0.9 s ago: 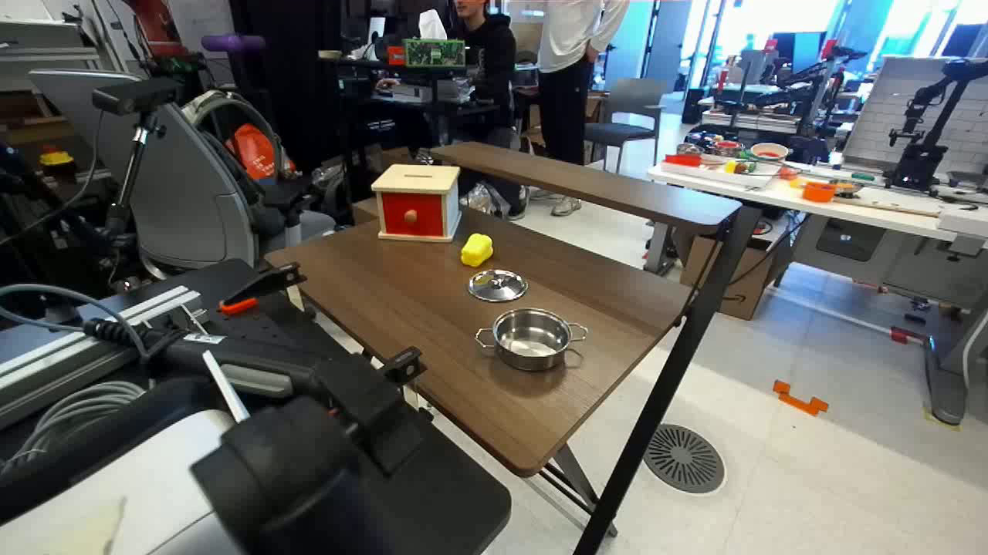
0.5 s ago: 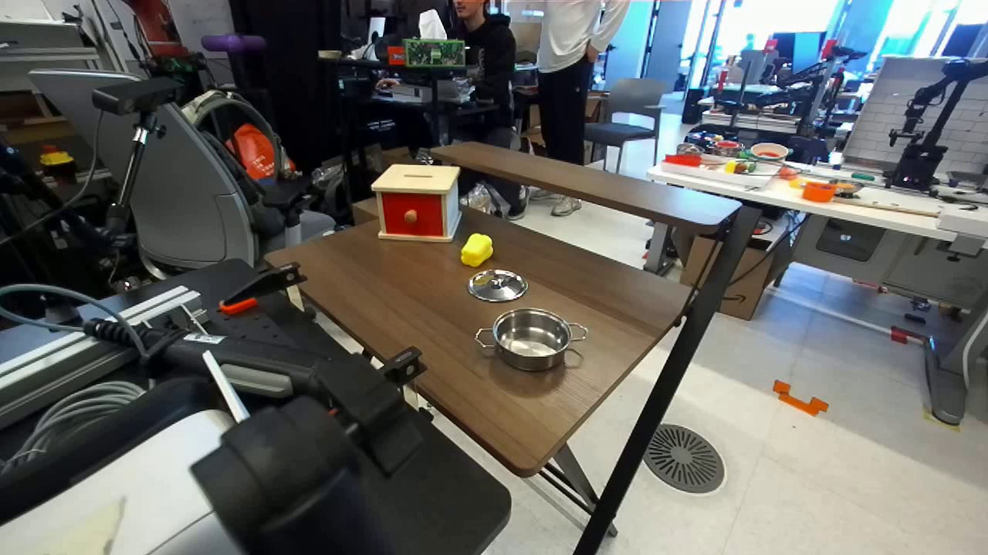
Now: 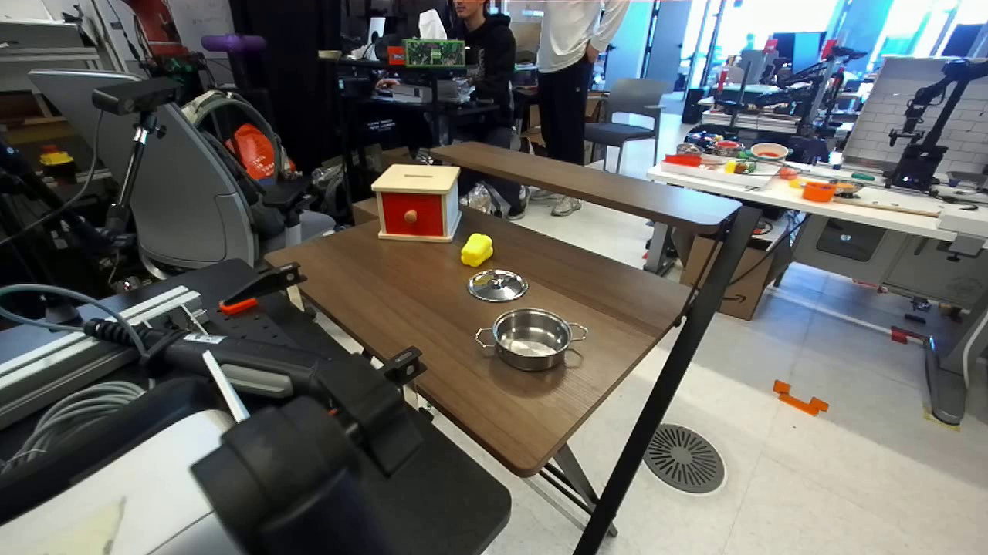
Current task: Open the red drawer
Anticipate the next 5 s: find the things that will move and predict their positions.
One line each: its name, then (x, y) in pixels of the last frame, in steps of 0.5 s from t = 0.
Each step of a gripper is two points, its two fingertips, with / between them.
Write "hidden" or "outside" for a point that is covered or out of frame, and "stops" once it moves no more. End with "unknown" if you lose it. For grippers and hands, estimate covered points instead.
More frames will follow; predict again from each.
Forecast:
gripper: outside outside outside (301, 49)/(242, 46) (358, 145)/(303, 141) (405, 205)/(354, 207) (424, 216)/(380, 220) (425, 220)/(386, 221) stops

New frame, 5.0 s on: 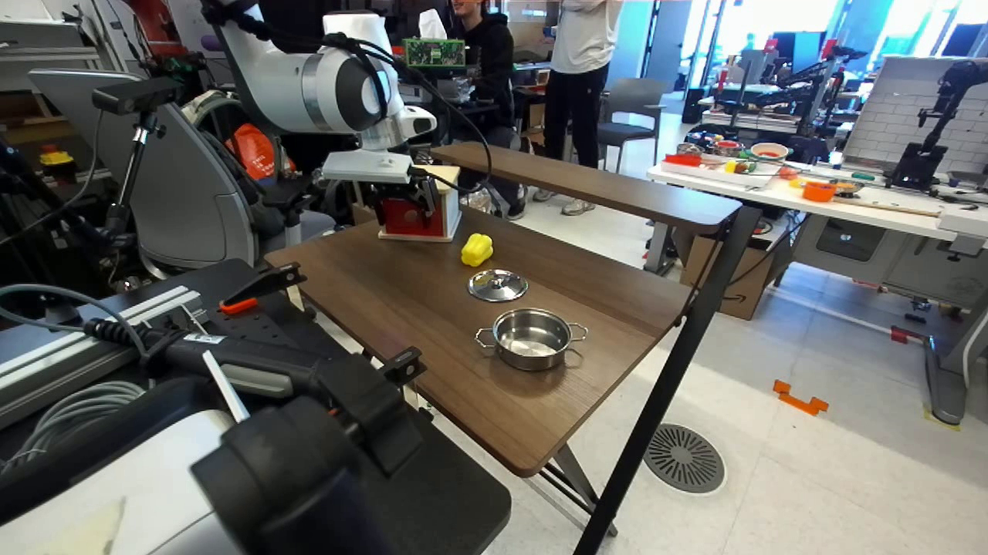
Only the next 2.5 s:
red drawer with wooden knob: (412, 213) (412, 213) (412, 213) (408, 219) (404, 227) (403, 231)
gripper: (426, 225)/(386, 222) (420, 224)/(402, 224) (419, 224)/(408, 224) (414, 231)/(402, 231) (406, 241)/(393, 240) (409, 244)/(378, 242)

